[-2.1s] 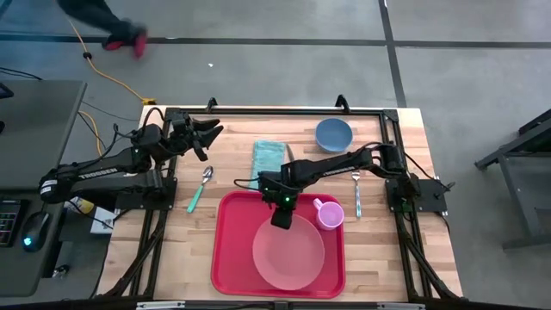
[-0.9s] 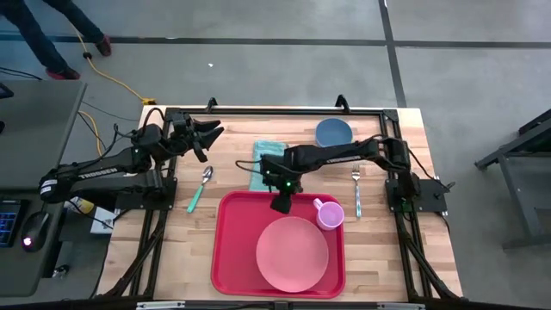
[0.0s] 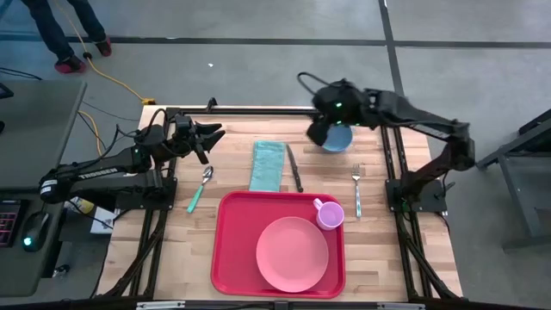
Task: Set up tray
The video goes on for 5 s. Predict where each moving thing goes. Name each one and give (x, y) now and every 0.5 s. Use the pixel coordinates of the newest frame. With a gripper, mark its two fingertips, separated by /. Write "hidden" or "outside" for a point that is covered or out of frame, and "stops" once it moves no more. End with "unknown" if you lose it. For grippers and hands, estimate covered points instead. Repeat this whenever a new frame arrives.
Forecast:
robot's left gripper: (222, 125)/(225, 132) (223, 129)/(226, 136) (226, 134)/(227, 143) (226, 137)/(227, 146) stops
robot's right gripper: (308, 115)/(313, 107) (344, 120)/(349, 112) (350, 129)/(354, 121) (341, 138)/(344, 133) (326, 144)/(329, 138) (322, 141)/(329, 134) (318, 150)/(325, 142) (319, 147)/(322, 143) (316, 146)/(320, 141) (316, 145)/(318, 143) (319, 141)/(319, 141)

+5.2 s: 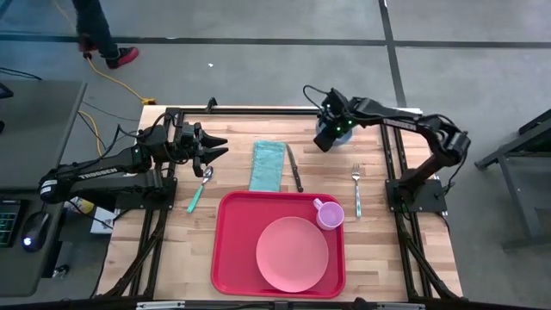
blue bowl: (334, 129) (326, 129) (317, 130) (309, 130) (299, 167) (292, 203) (294, 223) (301, 233) (296, 234) (295, 239) (299, 248)
robot's right gripper: (320, 137)/(320, 137) (318, 124)/(318, 124) (314, 125)/(314, 125) (307, 148)/(307, 148) (303, 179)/(303, 179) (290, 227)/(290, 227) (293, 248)/(293, 248) (300, 263)/(300, 263) (292, 254)/(292, 254) (291, 265)/(291, 265) (288, 273)/(288, 273)

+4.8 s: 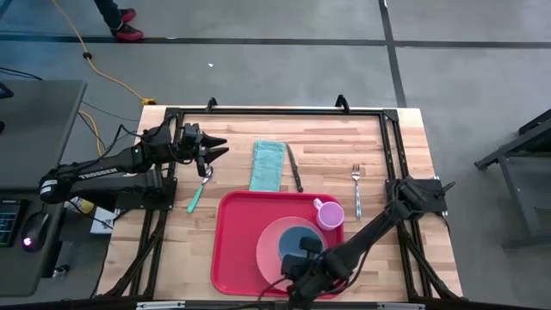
robot's left gripper: (227, 141)/(228, 149) (227, 141)/(228, 149) (227, 141)/(228, 149) (227, 141)/(228, 149) (227, 141)/(228, 150) (227, 141)/(228, 150) (227, 142)/(228, 151) (227, 142)/(229, 151) (226, 144)/(228, 152) (215, 143)/(220, 149) (223, 146)/(229, 156)
robot's right gripper: (292, 272)/(292, 272) (285, 270)/(285, 270) (284, 273)/(284, 273) (288, 278)/(289, 275) (286, 280)/(289, 272) (282, 274)/(285, 263) (280, 233)/(283, 221) (287, 182)/(292, 171) (296, 158)/(302, 149) (306, 147)/(313, 139) (318, 135)/(324, 126)

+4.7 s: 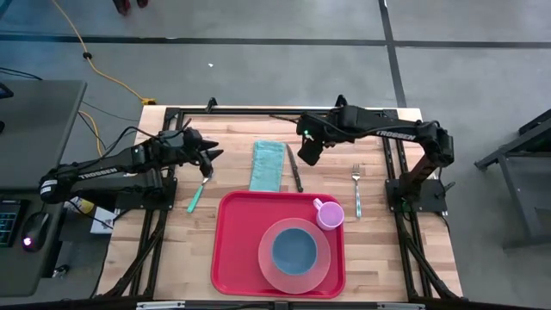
robot's left gripper: (219, 144)/(223, 151) (228, 148)/(235, 158) (245, 150)/(253, 158) (248, 141)/(251, 156) (253, 137)/(258, 148) (252, 136)/(258, 147) (252, 138)/(259, 147) (252, 136)/(260, 144) (253, 142)/(261, 150) stops
robot's right gripper: (311, 143)/(318, 134) (322, 127)/(328, 118) (331, 109)/(336, 101) (335, 111)/(339, 102) (334, 112)/(338, 104) stops

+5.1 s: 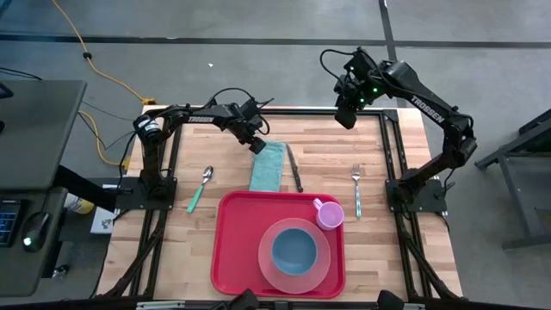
teal folded napkin: (267, 166) (268, 166) (269, 166) (265, 159) (257, 150) (248, 144) (240, 149) (233, 171) (230, 197) (239, 219) (245, 241)
robot's left gripper: (255, 146)/(262, 152) (262, 150)/(267, 155) (264, 153)/(264, 153) (263, 145)/(263, 145) (254, 130)/(255, 131) (242, 125)/(242, 126) (228, 139)/(228, 139) (221, 163)/(221, 164) (222, 189)/(222, 190) (235, 211)/(235, 212) (243, 236)/(243, 237)

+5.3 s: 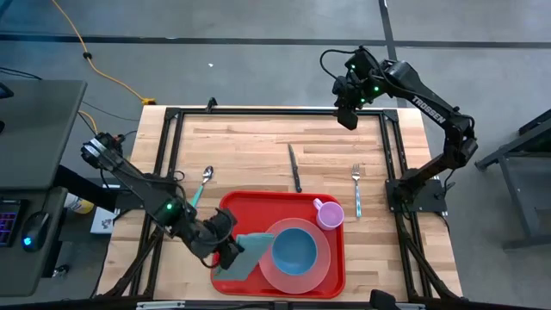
robot's left gripper: (243, 249)/(244, 250) (247, 235)/(248, 236) (237, 229)/(237, 229) (235, 226)/(237, 227) (233, 223)/(238, 228) (223, 218)/(234, 226) (222, 200)/(234, 207) (226, 153)/(237, 166) (220, 110)/(230, 125) (209, 100)/(219, 115) (212, 99)/(220, 115)
robot's right gripper: (332, 115)/(334, 106) (332, 116)/(334, 108) (332, 116)/(334, 108) (332, 116)/(333, 107) (331, 116)/(333, 107) (331, 116)/(333, 107) (331, 116)/(333, 107) (331, 116)/(333, 107) (332, 121)/(333, 113) (341, 123)/(344, 115) (335, 119)/(341, 112)

